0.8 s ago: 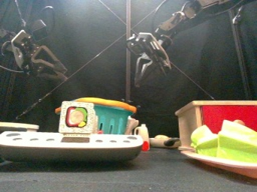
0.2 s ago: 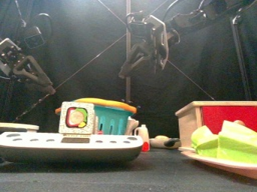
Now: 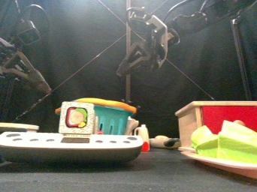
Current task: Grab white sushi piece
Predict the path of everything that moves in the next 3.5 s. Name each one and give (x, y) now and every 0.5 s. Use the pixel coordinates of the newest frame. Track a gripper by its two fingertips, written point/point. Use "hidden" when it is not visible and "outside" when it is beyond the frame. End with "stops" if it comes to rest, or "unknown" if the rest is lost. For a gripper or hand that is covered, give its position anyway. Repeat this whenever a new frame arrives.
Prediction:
robot's left gripper: (51, 89)/(42, 80) (64, 73)/(52, 61) (89, 93)/(83, 84) (91, 107)/(85, 101) (93, 111)/(88, 106) (93, 111)/(89, 107) (92, 117)/(88, 114) (92, 119)/(88, 117)
robot's right gripper: (119, 66)/(120, 70) (131, 84)/(132, 86) (144, 75)/(143, 78) (143, 75)/(143, 78) (143, 78)/(143, 81) (143, 80)/(143, 83) (143, 81)/(143, 84) (143, 83)/(143, 85)

